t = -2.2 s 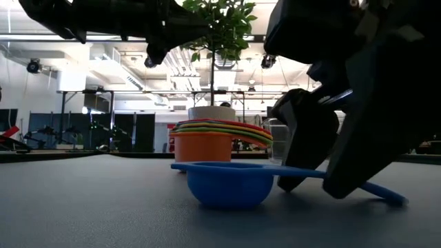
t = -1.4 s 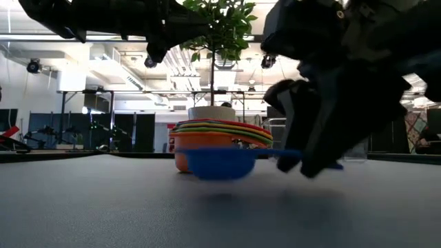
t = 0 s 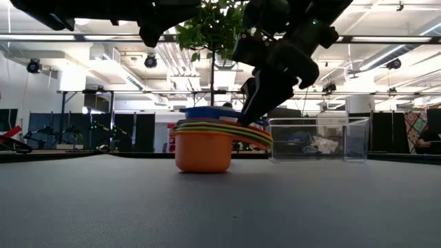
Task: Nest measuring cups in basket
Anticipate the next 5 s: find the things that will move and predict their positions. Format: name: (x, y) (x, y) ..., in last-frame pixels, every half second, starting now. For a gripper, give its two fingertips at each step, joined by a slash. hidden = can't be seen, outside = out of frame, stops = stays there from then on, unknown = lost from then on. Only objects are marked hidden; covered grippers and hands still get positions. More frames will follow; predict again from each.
blue measuring cup: (218, 116) (217, 126) (217, 126) (217, 126) (217, 126) (216, 127) (217, 126) (237, 93) (263, 61) (286, 90) (291, 124)
stack of colorful measuring cups with orange outer cup: (212, 145) (212, 145) (212, 145) (212, 145) (212, 145) (210, 145) (213, 144) (232, 109) (259, 74) (283, 99) (289, 133)
robot's right gripper: (248, 119)/(243, 121) (256, 108)/(246, 113) (256, 114)/(242, 120) (245, 118)/(233, 124) (248, 145)/(236, 146) (245, 144)/(239, 144) (250, 144)/(246, 144) (255, 113)/(251, 115) (286, 77)/(283, 80) (303, 92)/(304, 93) (307, 124)/(309, 124)

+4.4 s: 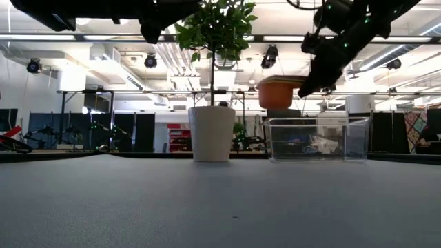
blue measuring cup: (285, 83) (290, 117) (294, 139) (298, 138) stops
stack of colorful measuring cups with orange outer cup: (281, 92) (288, 126) (292, 147) (296, 147) stops
robot's left gripper: (200, 6)/outside (200, 6)/outside (200, 8)/(201, 1) (200, 9)/(201, 2) (199, 14)/(200, 7) (186, 15)/(186, 13) (151, 10)/(151, 10) (124, 23)/(124, 23) (116, 45)/(116, 45) (116, 65)/(116, 65) (117, 70)/(116, 70)
robot's right gripper: (301, 89)/(301, 90) (306, 117)/(308, 117) (310, 140)/(312, 140) (310, 119)/(314, 119) (307, 81)/(309, 86) (333, 10)/(332, 15) outside outside (344, 36)/(344, 36) (340, 64)/(340, 64) (339, 70)/(339, 70)

